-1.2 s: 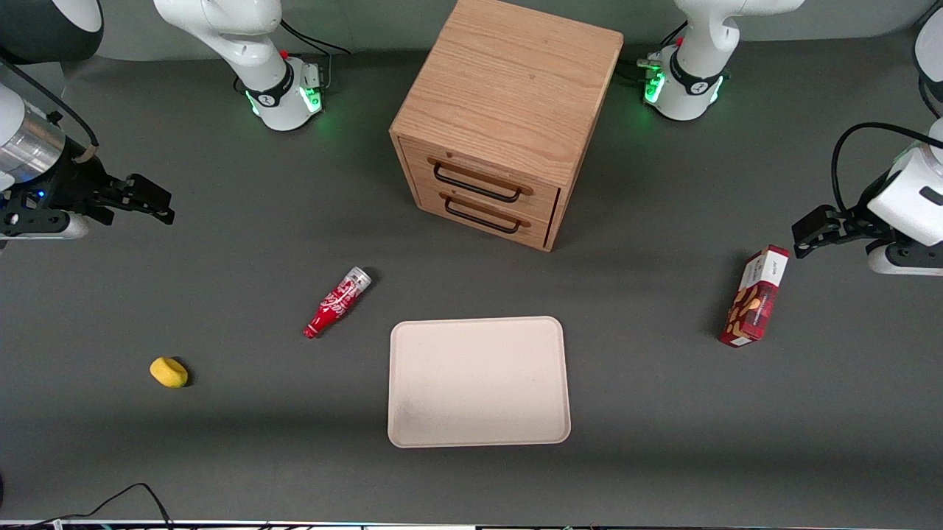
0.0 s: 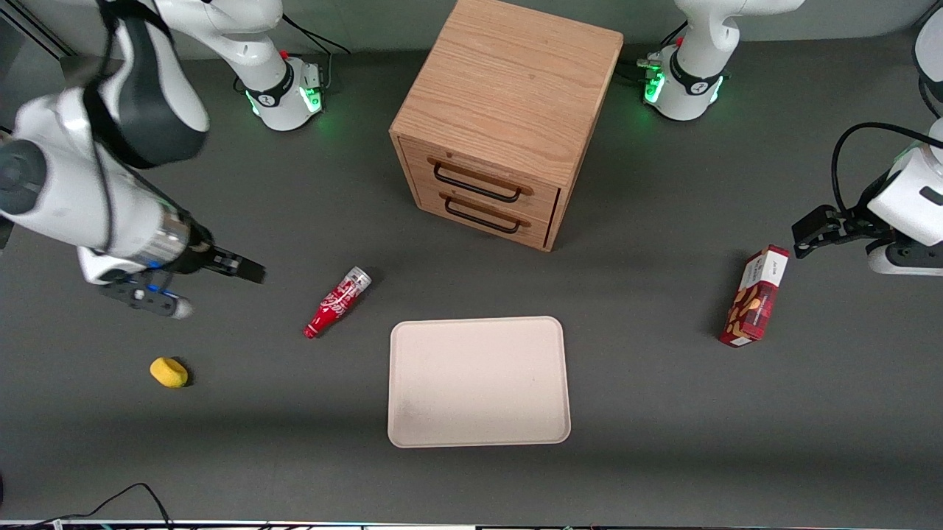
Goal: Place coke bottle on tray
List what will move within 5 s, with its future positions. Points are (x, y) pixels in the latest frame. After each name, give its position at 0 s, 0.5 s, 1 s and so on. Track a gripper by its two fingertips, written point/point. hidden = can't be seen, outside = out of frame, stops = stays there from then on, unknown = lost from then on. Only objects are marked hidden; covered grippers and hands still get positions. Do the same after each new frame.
red coke bottle: (337, 302) (337, 302) (337, 302) (337, 302) (339, 303) (330, 324) (305, 349) (351, 370) (388, 378) (402, 379) (407, 382)
gripper: (218, 264)/(262, 278) (304, 278)/(336, 304) (319, 285)/(344, 312) (329, 287)/(352, 313) (337, 294)/(351, 310) (331, 315)/(346, 332) (295, 340)/(318, 353) (337, 366)/(363, 370) (382, 371)/(406, 371) (402, 372)/(425, 372) (396, 378)/(419, 379)

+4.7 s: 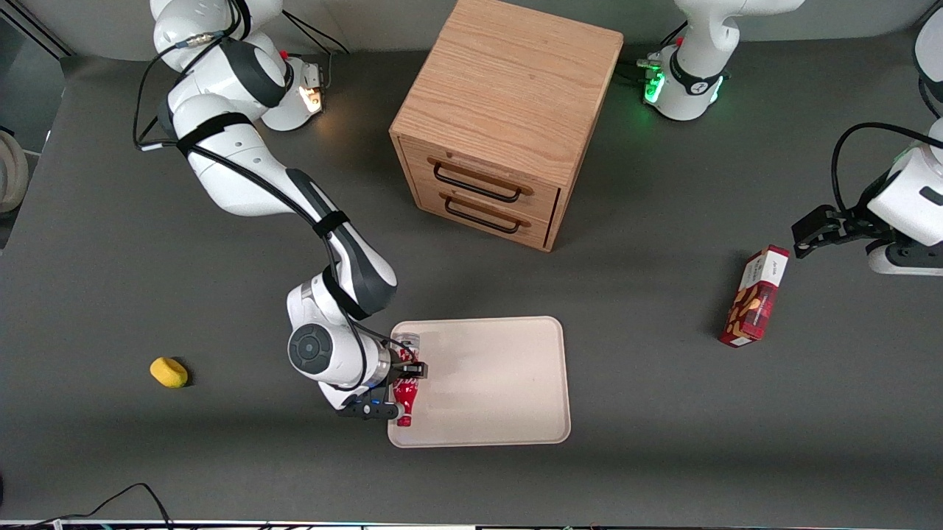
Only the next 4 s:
gripper: (399, 373)/(422, 374) (400, 378)/(423, 378) (397, 380)/(432, 380) (397, 379)/(435, 379) (397, 379)/(434, 380) (387, 383)/(427, 383) (290, 360)/(335, 363) (187, 286)/(238, 288) (136, 233)/(189, 236)

